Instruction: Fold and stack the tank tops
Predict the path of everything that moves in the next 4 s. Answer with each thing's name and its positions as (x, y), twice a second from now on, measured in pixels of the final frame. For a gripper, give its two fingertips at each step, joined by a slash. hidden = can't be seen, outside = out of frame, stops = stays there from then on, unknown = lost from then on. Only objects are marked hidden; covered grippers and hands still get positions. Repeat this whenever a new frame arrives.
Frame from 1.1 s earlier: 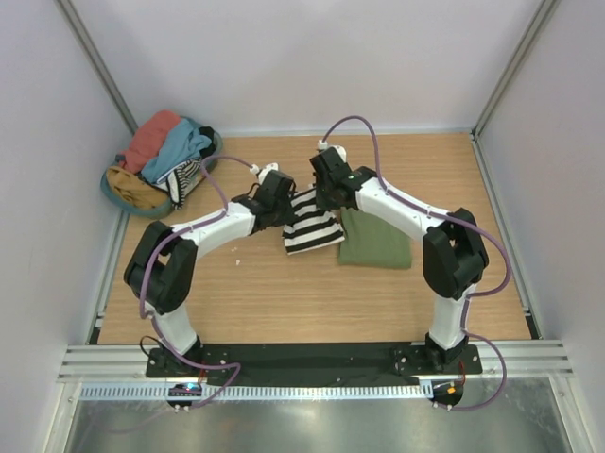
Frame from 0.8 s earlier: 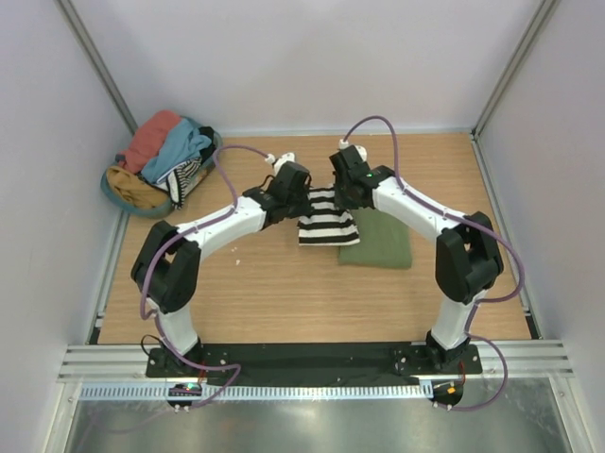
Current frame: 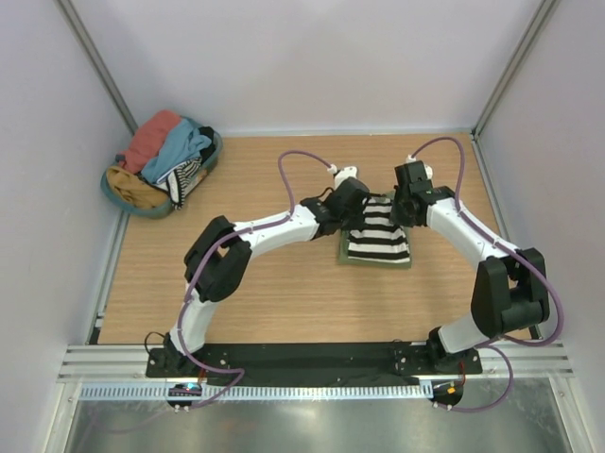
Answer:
black-and-white striped tank top: (378, 229) (380, 232) (380, 232) (380, 232) (380, 232) (398, 233) (422, 234) (445, 236) (462, 237)
olive green tank top: (375, 230) (375, 230) (375, 230) (375, 230) (375, 230) (393, 230) (417, 231) (440, 232) (458, 233)
robot's left gripper: (362, 222)/(362, 222) (359, 224)/(360, 224) (340, 225)/(353, 224) (313, 210)/(333, 207) (257, 215)/(276, 209) (240, 225)/(259, 219) (239, 227)/(258, 221) (224, 240)/(255, 230) (216, 251)/(246, 245)
robot's right gripper: (396, 222)/(396, 222) (396, 228)/(409, 231) (402, 223)/(421, 230) (413, 210)/(436, 220) (338, 224)/(350, 224) (335, 230)/(343, 231) (399, 225)/(415, 230) (358, 219)/(388, 223) (354, 242)/(381, 245)

